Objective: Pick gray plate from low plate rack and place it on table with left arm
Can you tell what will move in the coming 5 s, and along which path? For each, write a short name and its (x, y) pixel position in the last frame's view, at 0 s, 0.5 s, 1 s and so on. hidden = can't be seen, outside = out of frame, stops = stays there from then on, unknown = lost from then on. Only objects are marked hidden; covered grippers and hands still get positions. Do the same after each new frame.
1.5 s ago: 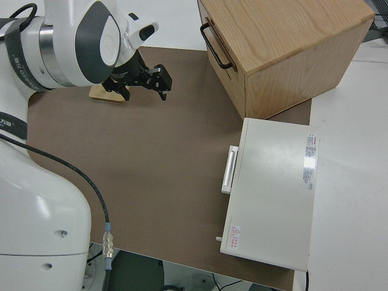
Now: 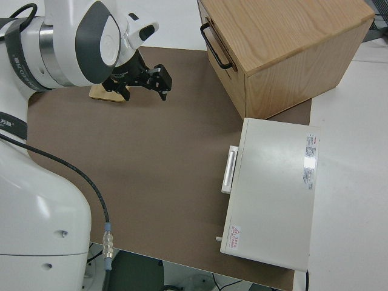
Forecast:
gray plate: hidden hidden hidden hidden hidden (13, 144) (19, 147) (24, 149) (28, 151) stops

